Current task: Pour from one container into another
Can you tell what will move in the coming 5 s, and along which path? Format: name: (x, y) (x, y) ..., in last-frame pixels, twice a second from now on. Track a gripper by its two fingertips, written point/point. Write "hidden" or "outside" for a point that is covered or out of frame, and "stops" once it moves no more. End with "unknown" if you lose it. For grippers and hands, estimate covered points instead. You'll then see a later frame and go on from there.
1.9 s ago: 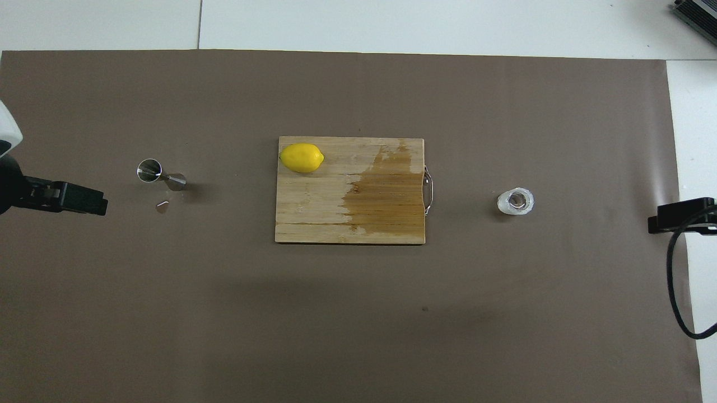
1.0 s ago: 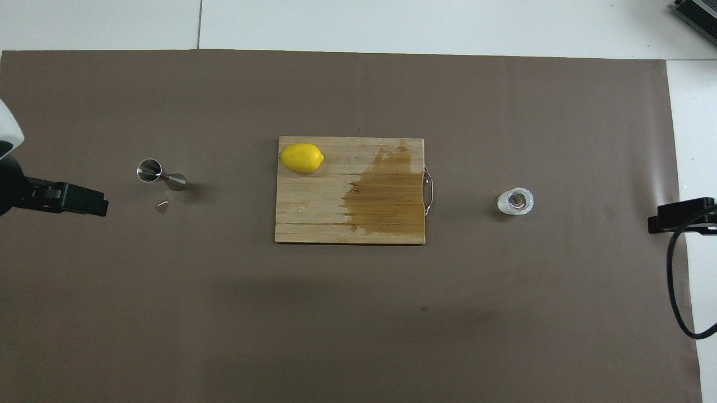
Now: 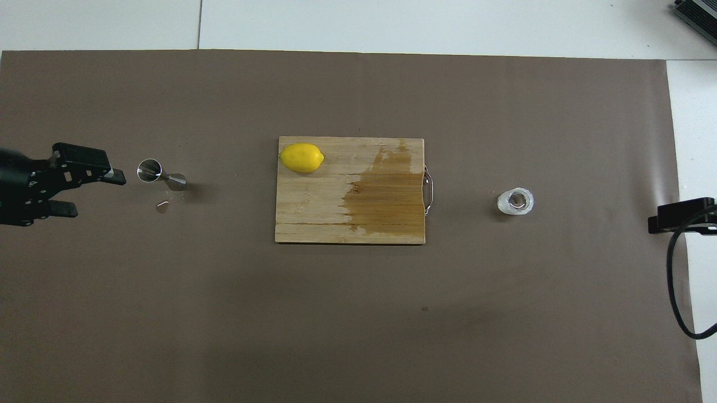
left gripper: (124, 178)/(76, 210) (128, 157)/(120, 209) (129, 149)/(146, 204) (116, 151)/(147, 189) (120, 155)/(156, 182) (131, 158)/(167, 183) (133, 160)/(170, 184) (137, 161)/(173, 184) (148, 162)/(173, 180) stops

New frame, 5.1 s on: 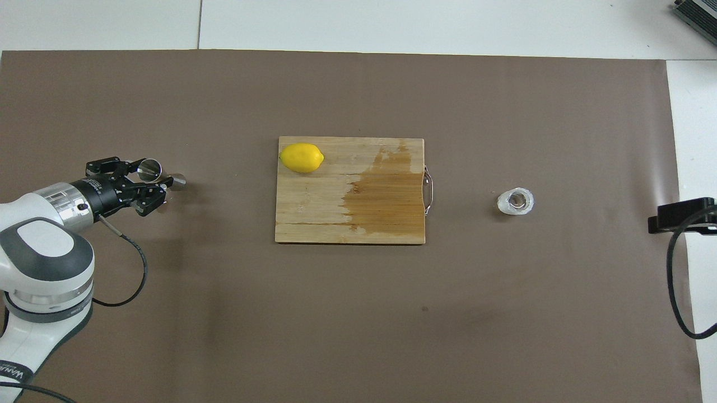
metal jigger: (160, 175) (160, 175) (161, 175) (160, 176) (162, 175) (168, 168) (195, 165) (287, 169) (336, 166) (362, 166) (376, 171)
left gripper: (149, 162)/(173, 179) (149, 162)/(173, 179) (150, 163)/(172, 179) (151, 166)/(170, 179) (152, 165)/(169, 175) (158, 158)/(176, 169) (185, 155)/(203, 166) (282, 159)/(298, 171) (333, 156)/(349, 168) (359, 156)/(374, 167) (372, 160)/(388, 172)

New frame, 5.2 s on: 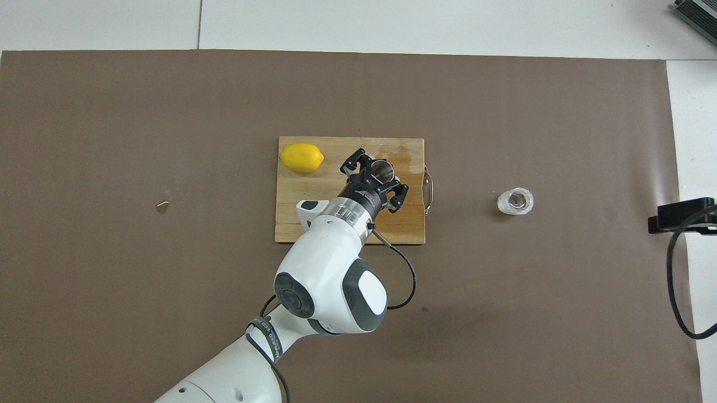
left gripper: (379, 162)/(394, 175) (383, 163)/(399, 174) (389, 158)/(402, 169) (386, 153)/(403, 170) (378, 147)/(408, 171) (367, 122)/(407, 154) (348, 101)/(385, 138) (312, 101)/(326, 153) (282, 121)/(256, 172) (257, 128)/(211, 176) (210, 136)/(181, 168)
right gripper: (649, 223)/(649, 228) (649, 223)/(649, 228) (648, 223)/(648, 228) (652, 223)/(652, 228) (667, 224)/(658, 230) (701, 208)/(661, 237) (691, 191)/(655, 236) (617, 186)/(608, 235) (553, 182)/(552, 227) (528, 184)/(529, 226) (518, 183)/(519, 225)

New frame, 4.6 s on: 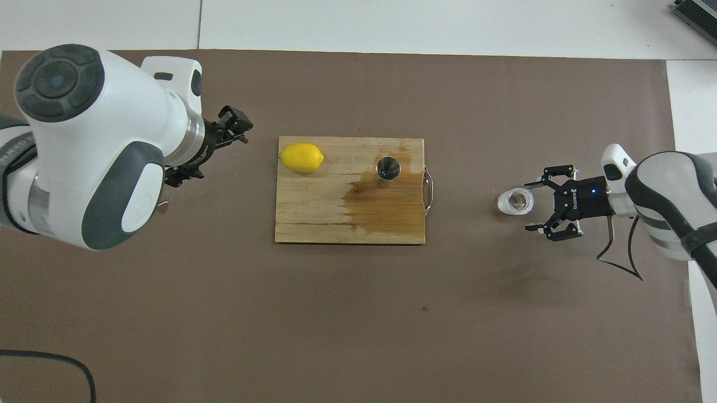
small clear glass: (515, 201) (515, 201) (511, 199) (492, 189) (466, 180) (445, 175) (418, 171) (407, 171) (405, 175) (400, 175) (407, 171)
left gripper: (251, 129)/(202, 176) (195, 139)/(173, 165) (146, 154)/(143, 165) (118, 177)/(116, 187) (112, 183)/(110, 193) (112, 184)/(111, 194) (113, 186)/(112, 195) (111, 190)/(110, 199) stops
right gripper: (524, 185)/(525, 227) (516, 183)/(517, 225) (504, 181)/(504, 218) (482, 178)/(478, 202) (462, 169)/(452, 195) (444, 164)/(432, 190) (418, 161)/(406, 187) (408, 161)/(397, 187) (406, 163)/(400, 189) (402, 163)/(396, 188) (408, 160)/(401, 186)

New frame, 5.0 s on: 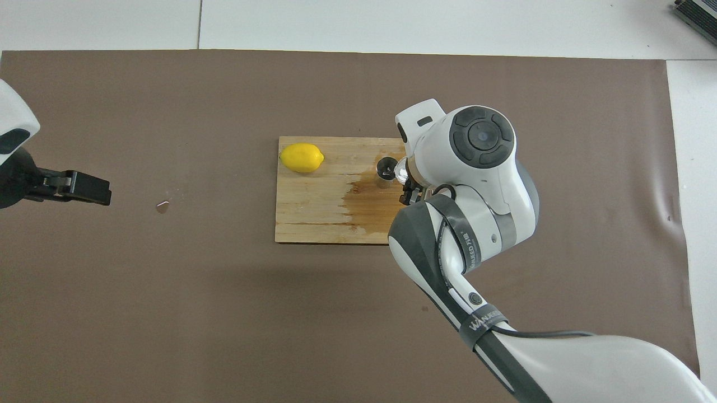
small clear glass: (407, 171) (406, 171) (406, 171) (406, 171) (407, 169) (408, 161) (429, 147) (471, 150) (510, 158) (508, 172) (506, 183)
right gripper: (408, 160)/(401, 186) (407, 160)/(400, 186) (407, 160)/(400, 186) (407, 160)/(400, 186) (408, 158)/(402, 184) (410, 151)/(400, 176) (429, 137)/(417, 163) (467, 139)/(457, 166) (502, 147)/(496, 172) (499, 160)/(494, 185) (496, 166)/(494, 199)

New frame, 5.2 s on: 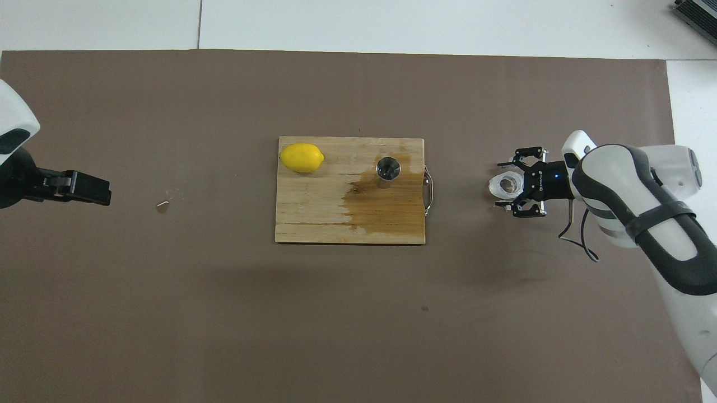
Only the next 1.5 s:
right gripper: (497, 165)/(495, 204) (509, 162)/(503, 206) (535, 179)/(513, 213) (544, 209)/(531, 218)

